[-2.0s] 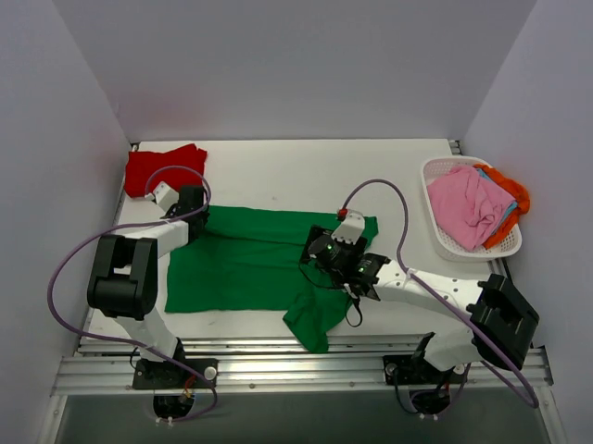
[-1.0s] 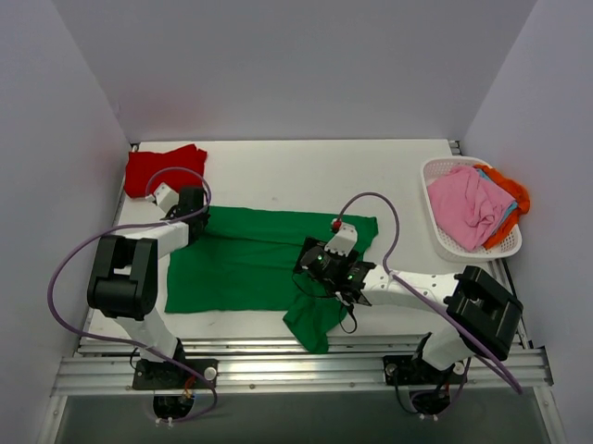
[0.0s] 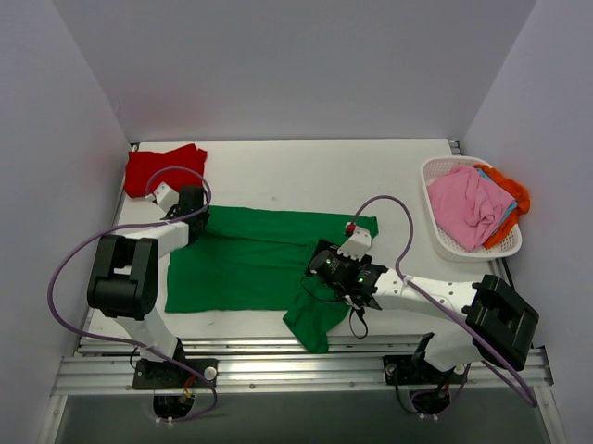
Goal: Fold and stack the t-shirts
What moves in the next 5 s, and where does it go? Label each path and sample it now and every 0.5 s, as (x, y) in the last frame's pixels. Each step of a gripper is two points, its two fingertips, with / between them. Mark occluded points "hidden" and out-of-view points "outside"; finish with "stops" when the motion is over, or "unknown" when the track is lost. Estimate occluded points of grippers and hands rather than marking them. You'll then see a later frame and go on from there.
green t-shirt: (270, 266) (270, 266) (270, 266) (270, 266) (270, 266) (270, 266) (270, 266) (270, 267) (287, 264) (318, 255) (292, 236)
left gripper: (206, 213)/(208, 216) (206, 213)/(208, 216) (206, 213)/(208, 216) (206, 213)/(208, 216) (206, 213)/(208, 216) (206, 213)/(208, 216) (206, 213)/(208, 216) (206, 212)/(208, 215) (203, 199)/(205, 202) (189, 179)/(191, 183) (213, 126)/(215, 130)
right gripper: (308, 271)/(322, 241) (307, 273)/(318, 244) (304, 276)/(315, 247) (300, 280)/(313, 250) (311, 273)/(322, 247) (317, 266)/(324, 249) (320, 262)/(324, 253) (324, 258)/(328, 253) (385, 223)/(388, 219) (454, 197)/(456, 193) (397, 144)/(399, 140)

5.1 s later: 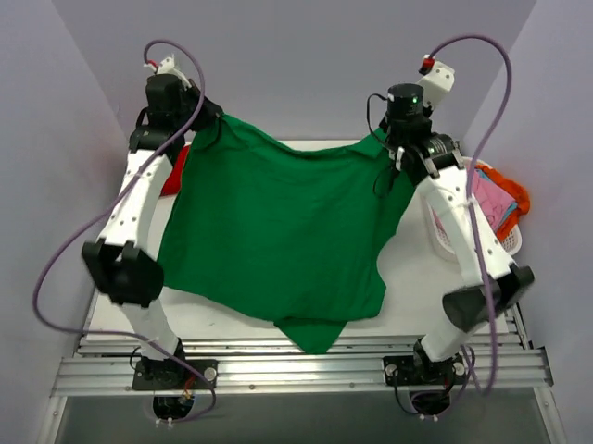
green t-shirt: (284, 230) (291, 135) (313, 174) (365, 246) (324, 337) (297, 316) (299, 263) (295, 259) stops
left gripper: (221, 110)/(221, 115) (200, 84)/(200, 88) (201, 134)/(203, 139) (199, 221)/(200, 227) (116, 309)/(119, 313) (180, 194)/(182, 199) (217, 165)/(224, 173) (183, 143)/(207, 155) (154, 143)/(184, 151) (158, 166)/(186, 175) (159, 173)/(186, 182)
right gripper: (380, 129)/(383, 125) (395, 86)/(396, 81) (436, 131)/(438, 126) (518, 246)/(522, 241) (551, 292)/(557, 288) (446, 162)/(449, 157) (346, 149)/(354, 148) (334, 139)/(352, 148) (335, 140)/(353, 150) (325, 161)/(342, 168) (318, 167)/(335, 175)

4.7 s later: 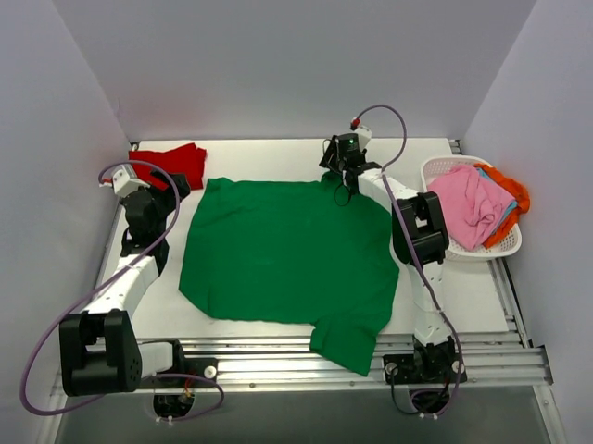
left gripper: (159, 172)/(186, 181) (159, 174)/(186, 183) (159, 176)/(187, 184) (159, 177)/(188, 185) (160, 177)/(188, 186) (160, 179)/(188, 187) (162, 178)/(190, 187) (165, 178)/(193, 187) (168, 179)/(195, 187) (190, 183)/(220, 194) (246, 196)/(290, 208)
right gripper: (321, 165)/(338, 172) (317, 169)/(334, 177) (319, 168)/(335, 178) (321, 170)/(337, 179) (316, 177)/(331, 185) (310, 169)/(324, 179) (307, 159)/(322, 171) (310, 150)/(327, 160) (315, 169)/(331, 177) (317, 185)/(339, 193) (327, 186)/(365, 194)

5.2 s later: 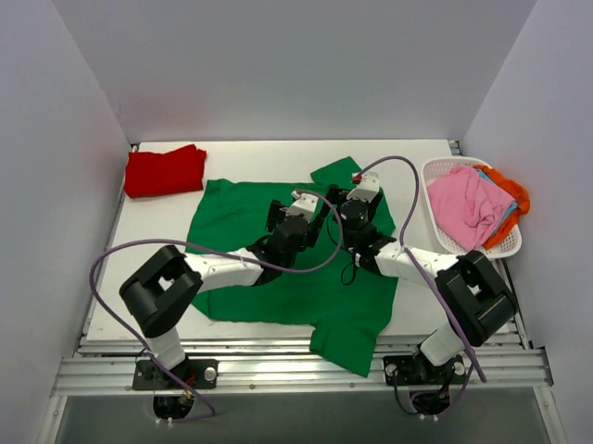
left gripper: (274, 202)/(324, 215) (282, 226)/(330, 241) (285, 238)/(332, 257) (287, 247)/(332, 272) (260, 241)/(303, 266) (250, 239)/(292, 256) (221, 233)/(271, 236) (178, 221)/(231, 204) (179, 236)/(228, 213) (193, 268)/(232, 241) (194, 310)/(217, 261)
right gripper: (332, 187)/(378, 195) (336, 199)/(389, 208) (338, 203)/(392, 212) (340, 205)/(394, 215) (337, 204)/(390, 214) (334, 200)/(387, 208) (338, 195)/(392, 205) (338, 192)/(392, 204) (341, 211)/(395, 234) (320, 256)/(375, 270) (318, 273)/(373, 274)

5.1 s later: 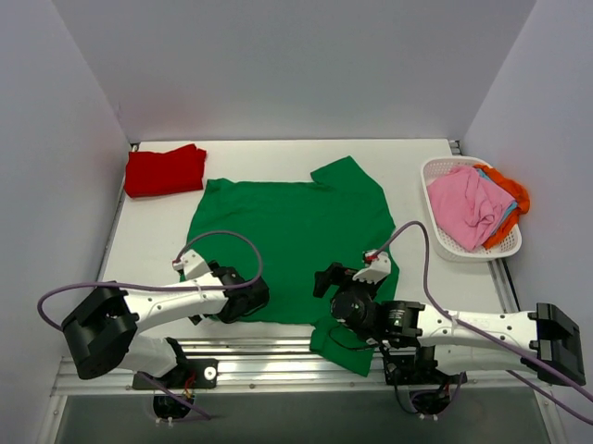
left gripper: (195, 322)/(213, 266) (197, 316)/(211, 264) (205, 309)/(209, 274) (210, 307)/(208, 288) (208, 312)/(205, 304) (207, 318)/(204, 314) (215, 317)/(212, 314) (221, 313)/(219, 309) (222, 306)/(220, 302) (213, 297)/(212, 294) (212, 287)/(210, 283)
right gripper: (318, 278)/(372, 276) (320, 277)/(375, 275) (321, 276)/(376, 274) (322, 277)/(376, 275) (320, 281)/(373, 278) (316, 287)/(365, 283) (315, 289)/(361, 285) (314, 298)/(349, 286) (320, 313)/(341, 288) (337, 331)/(349, 294) (343, 332)/(354, 302)

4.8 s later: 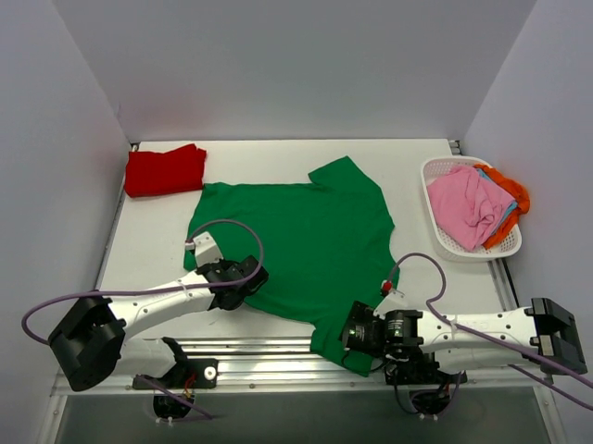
green t-shirt: (297, 256) (297, 255) (297, 251) (295, 242) (293, 230) (291, 220) stops
left gripper: (212, 289)/(210, 285) (211, 284)/(209, 280) (209, 279)/(207, 276) (201, 265)/(199, 261) (199, 238)/(198, 235) (207, 205)/(211, 207) (206, 192)/(218, 208) (206, 204)/(223, 222) (206, 229)/(228, 239) (193, 196)/(220, 206) (194, 190)/(221, 202)
right gripper: (343, 341)/(356, 304) (342, 312)/(350, 298) (338, 289)/(343, 283) (341, 273)/(345, 268) (323, 246)/(327, 241) (321, 204)/(326, 198) (324, 196)/(339, 188) (323, 216)/(345, 203) (325, 242)/(348, 223) (335, 198)/(355, 174) (328, 172)/(348, 158)

